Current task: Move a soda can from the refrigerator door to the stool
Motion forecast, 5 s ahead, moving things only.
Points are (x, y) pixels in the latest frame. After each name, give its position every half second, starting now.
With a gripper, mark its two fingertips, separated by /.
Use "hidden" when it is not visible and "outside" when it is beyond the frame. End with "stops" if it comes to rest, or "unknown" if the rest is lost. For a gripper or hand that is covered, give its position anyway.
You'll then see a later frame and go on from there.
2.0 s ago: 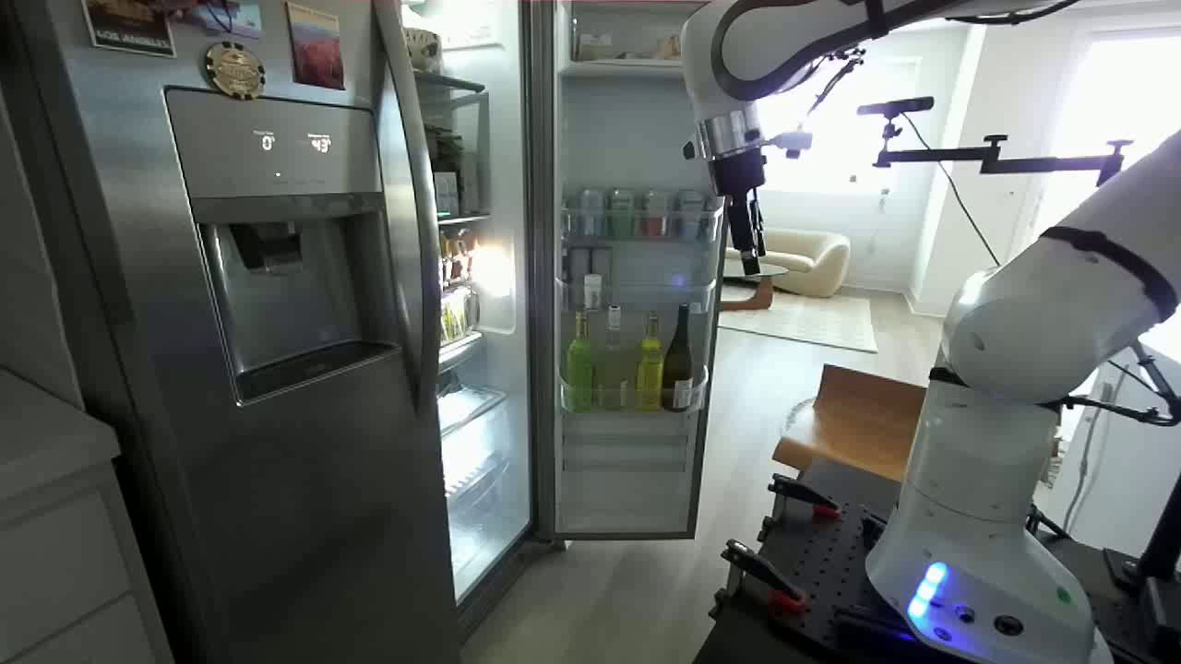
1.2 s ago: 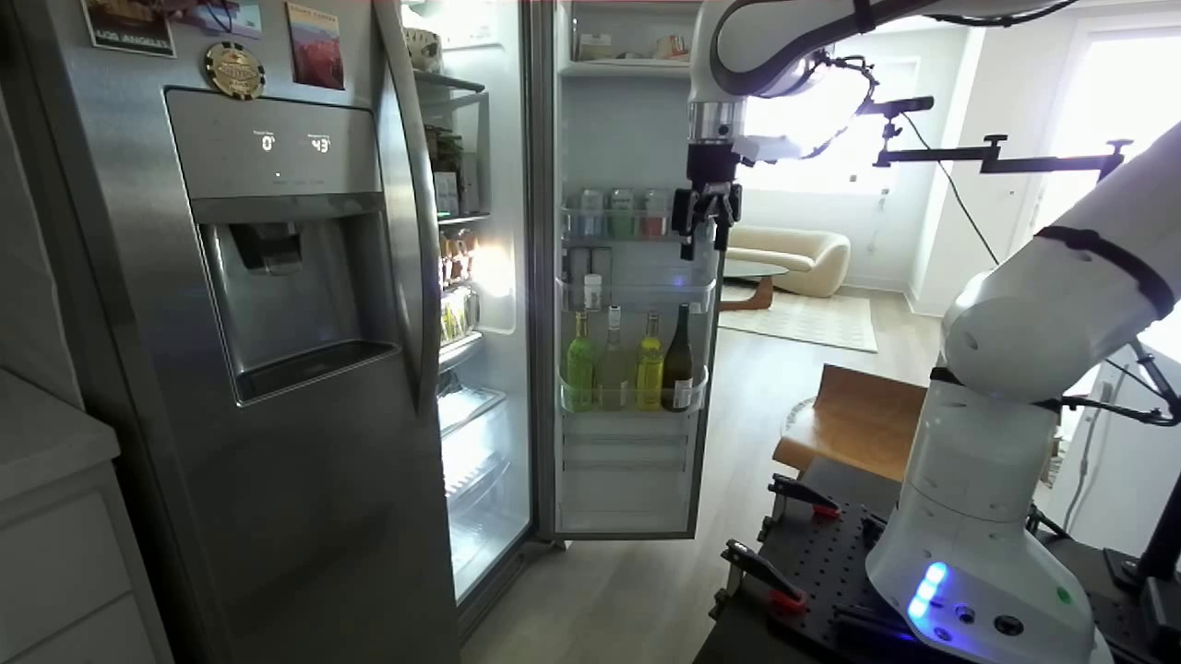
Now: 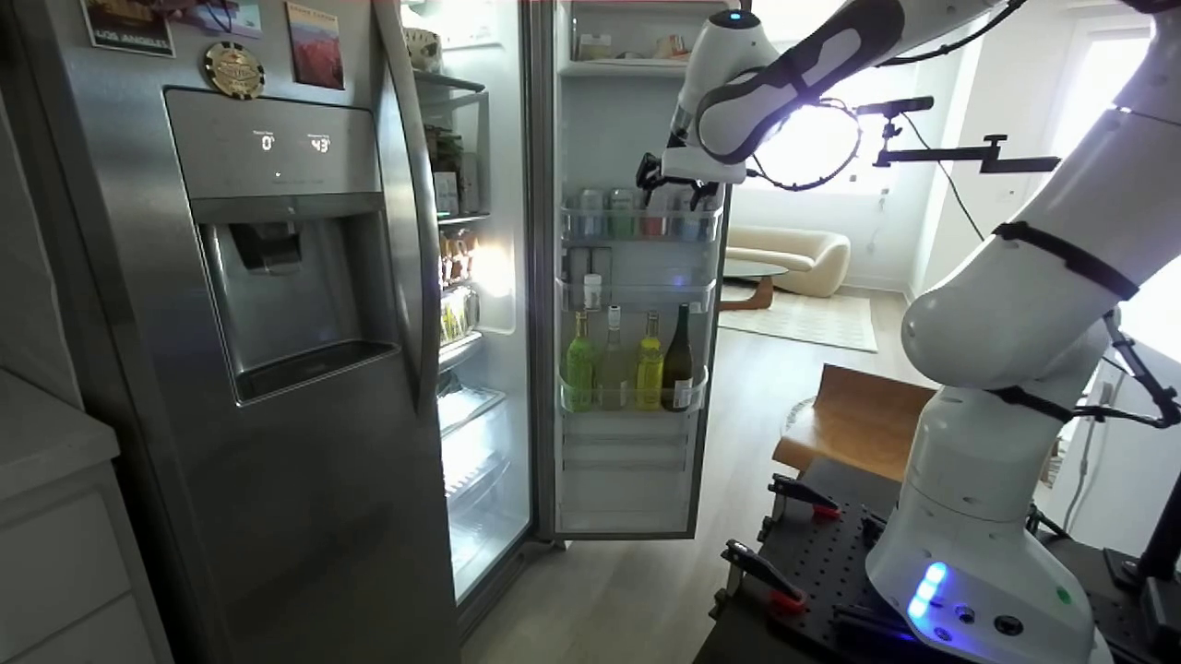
gripper: (689, 207)/(647, 202) (700, 195)/(659, 191) (706, 193)/(666, 190) (706, 191)/(669, 190) (713, 187)/(676, 189) (713, 192)/(678, 194) (706, 196)/(672, 200) stops

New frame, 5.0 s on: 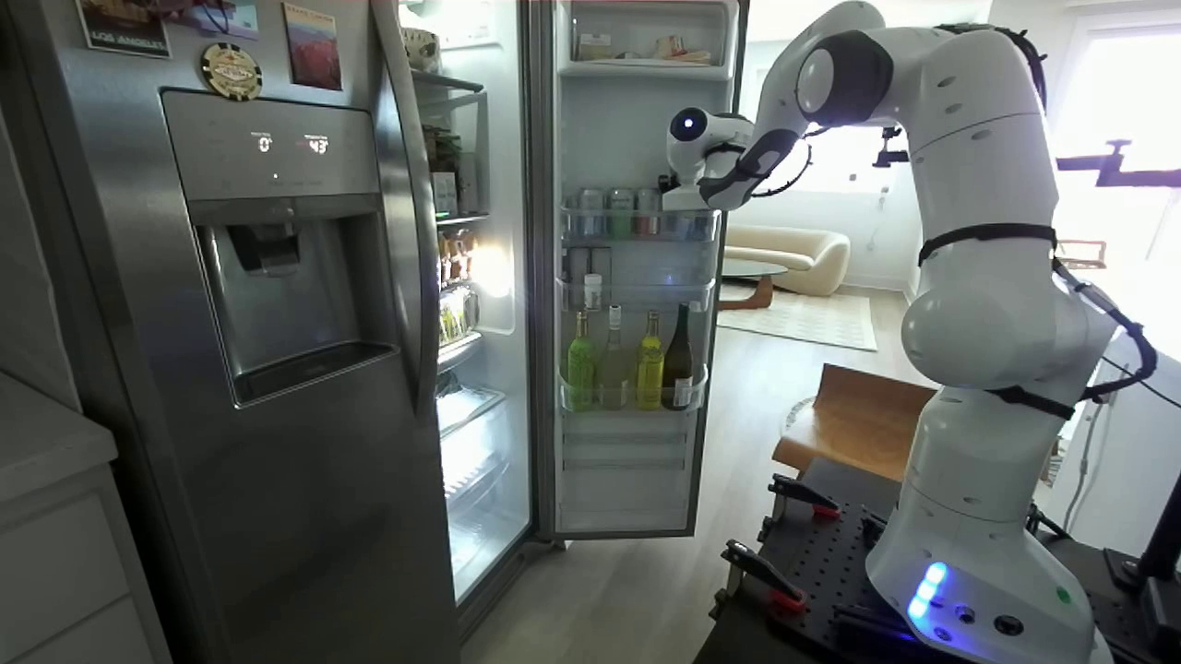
blue and silver soda can: (683, 210) (677, 188) (675, 162) (694, 164) (712, 166) (740, 185) (768, 204) (783, 215) (793, 227) (804, 249) (816, 272)
gripper: (699, 194)/(674, 196) (693, 174)/(667, 174) (694, 144)/(668, 144) (706, 131)/(678, 130) (730, 145)/(701, 146) (759, 171)/(729, 174) (783, 189)/(753, 194) (798, 191)/(768, 197) (806, 209)/(775, 211) (817, 240)/(787, 241) (833, 257)/(804, 258)

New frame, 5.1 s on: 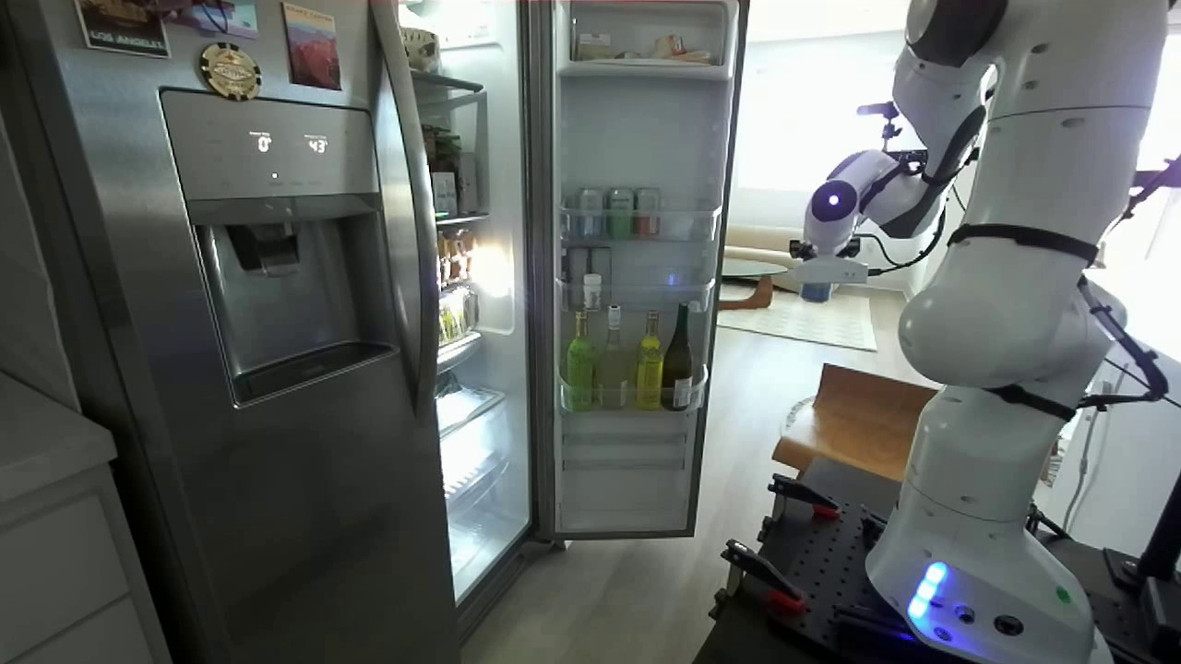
blue and silver soda can: (817, 275) (825, 295) (832, 315) (836, 331) (837, 348) (842, 370) (843, 383) (844, 396) (848, 409) stops
gripper: (835, 259)/(805, 260) (841, 277)/(812, 280) (847, 298)/(819, 301) (852, 315)/(825, 315) (854, 333)/(826, 333) (859, 354)/(831, 354) (857, 367)/(829, 368) (855, 379)/(829, 381) (859, 391)/(832, 394) stops

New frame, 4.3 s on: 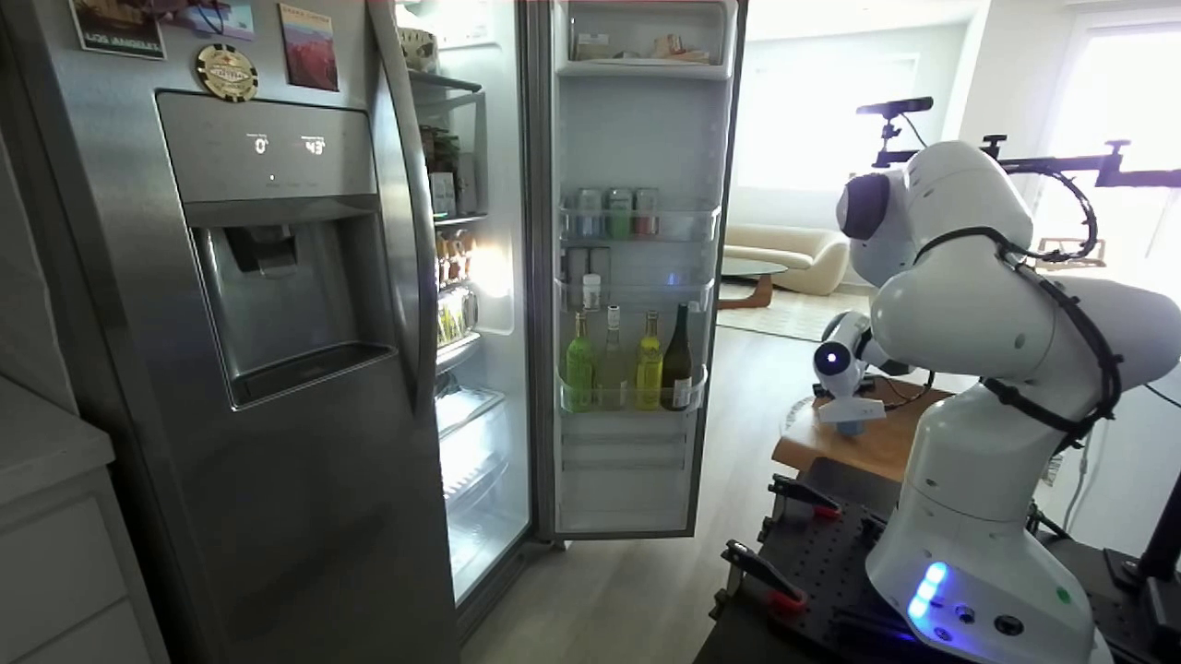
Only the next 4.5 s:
gripper: (860, 393)/(833, 397) (854, 391)/(828, 395) (855, 387)/(822, 391) (859, 384)/(824, 388) (856, 377)/(822, 380) (838, 332)/(804, 332) (817, 318)/(783, 313) (813, 342)/(776, 336) (798, 388)/(759, 381) (771, 390)/(732, 381)

